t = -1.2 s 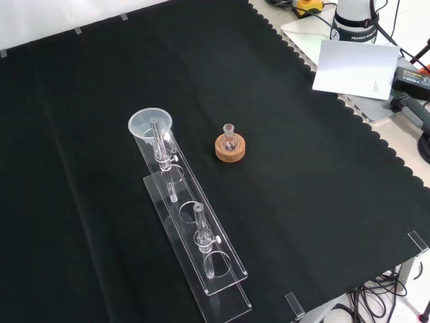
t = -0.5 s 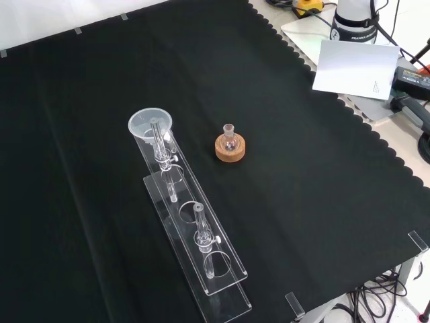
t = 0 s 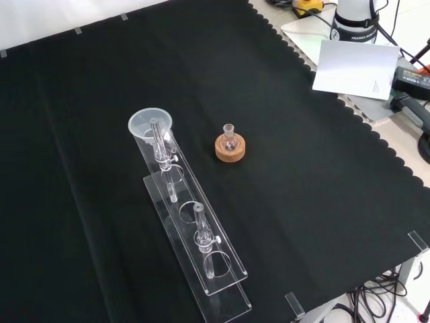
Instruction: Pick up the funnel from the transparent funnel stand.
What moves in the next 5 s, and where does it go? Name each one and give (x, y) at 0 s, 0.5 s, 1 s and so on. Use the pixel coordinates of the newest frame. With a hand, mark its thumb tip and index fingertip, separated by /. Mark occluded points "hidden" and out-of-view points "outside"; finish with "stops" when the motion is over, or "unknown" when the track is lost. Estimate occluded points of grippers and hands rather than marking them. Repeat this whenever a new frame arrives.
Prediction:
white robot hand: outside outside outside outside outside (179, 95)/(107, 93) (185, 109)/(112, 109) (187, 117)/(114, 118) (185, 122)/(113, 124) (182, 127)/(111, 130) (180, 130)/(111, 134)

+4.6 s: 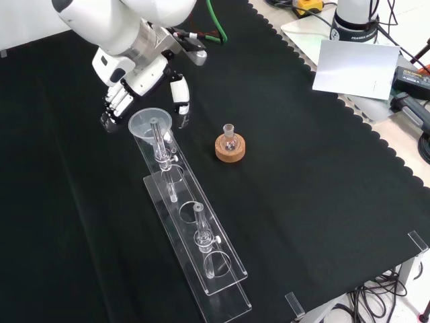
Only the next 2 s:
translucent plastic funnel: (150, 133) (150, 133) (150, 133) (150, 114) (150, 95)
white robot hand: (182, 126)/(111, 129) (180, 131)/(111, 135) (179, 134)/(113, 139) (179, 117)/(115, 117) (178, 101)/(118, 96)

